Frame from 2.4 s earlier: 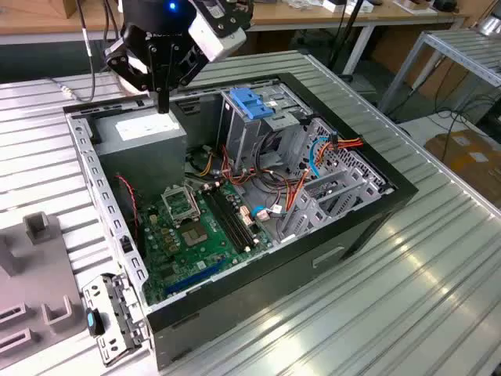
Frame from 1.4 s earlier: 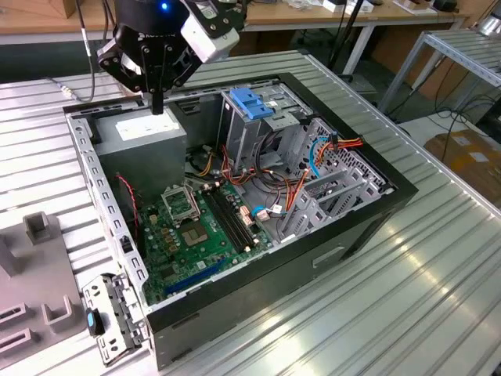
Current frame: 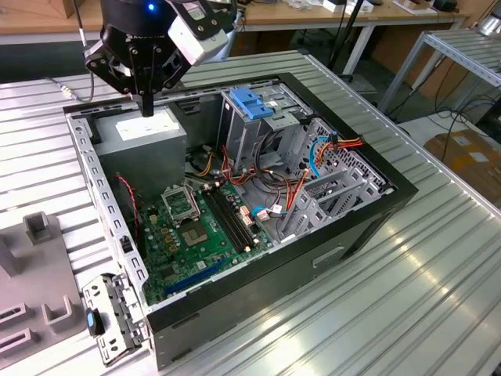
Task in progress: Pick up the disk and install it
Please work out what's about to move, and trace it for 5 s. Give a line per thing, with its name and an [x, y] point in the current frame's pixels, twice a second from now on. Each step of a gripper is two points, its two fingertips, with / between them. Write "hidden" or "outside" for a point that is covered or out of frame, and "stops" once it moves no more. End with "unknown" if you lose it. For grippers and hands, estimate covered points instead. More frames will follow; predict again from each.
gripper: [152, 117]/[151, 117] [149, 118]/[149, 118] [147, 118]/[147, 118] [145, 119]/[145, 119] [143, 119]/[143, 119] [141, 120]/[141, 120] [138, 121]/[138, 121] [137, 121]/[136, 121] [134, 122]/[134, 122] [132, 123]/[131, 123] [129, 123]/[129, 123]

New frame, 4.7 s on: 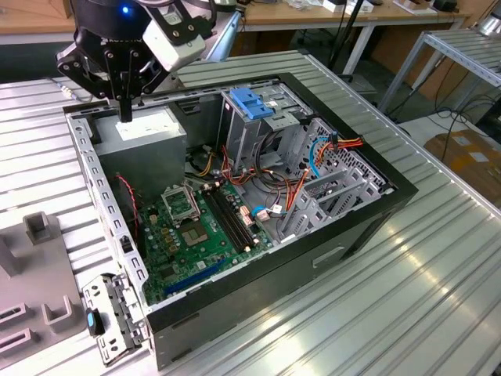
gripper: [130, 123]/[130, 123] [128, 123]/[128, 123] [127, 124]/[126, 124] [125, 124]/[125, 124] [124, 125]/[123, 125] [122, 125]/[122, 125] [121, 125]/[120, 125] [119, 126]/[118, 126] [117, 126]/[117, 126] stops

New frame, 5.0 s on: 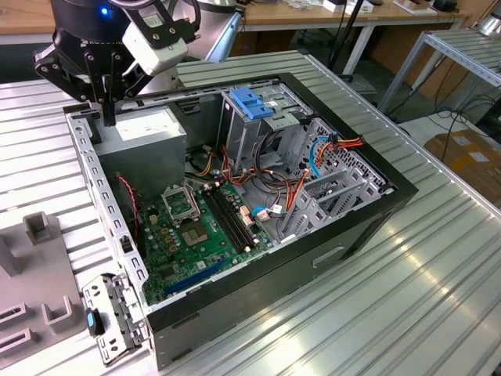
gripper: [114, 127]/[114, 127] [113, 127]/[112, 127] [111, 127]/[111, 128] [110, 128]/[109, 128] [108, 128]/[108, 128] [106, 129]/[106, 129] [102, 130]/[101, 130] [85, 133]/[85, 133] [66, 138]/[66, 138] [44, 143]/[43, 143] [18, 149]/[18, 149]

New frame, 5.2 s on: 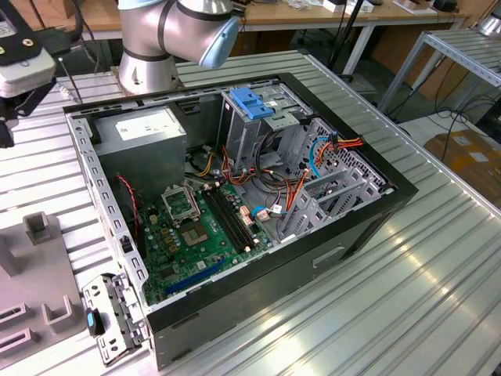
gripper: [9, 151]/[9, 151] outside outside outside outside outside outside outside outside outside outside

